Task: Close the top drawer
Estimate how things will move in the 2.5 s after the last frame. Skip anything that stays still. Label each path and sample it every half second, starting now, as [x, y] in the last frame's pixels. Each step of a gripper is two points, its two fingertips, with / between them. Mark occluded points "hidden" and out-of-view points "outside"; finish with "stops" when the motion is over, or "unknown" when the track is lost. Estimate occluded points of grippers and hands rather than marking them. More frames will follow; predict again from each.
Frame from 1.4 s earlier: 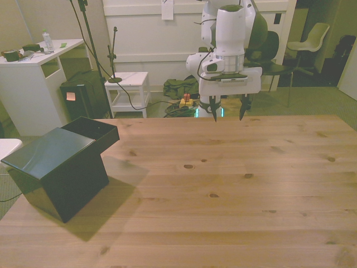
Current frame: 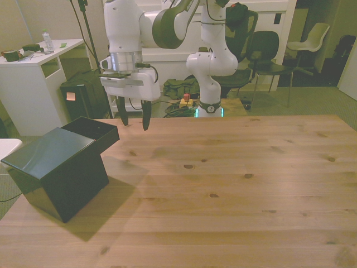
black drawer: [93, 132] [93, 132] [93, 132] [93, 132] [90, 134] [84, 137]
gripper: [127, 124]/[145, 128] [123, 126]/[140, 132] [125, 127]/[135, 131] [119, 125]/[122, 126] [108, 125]/[108, 125] [96, 131]/[96, 131]

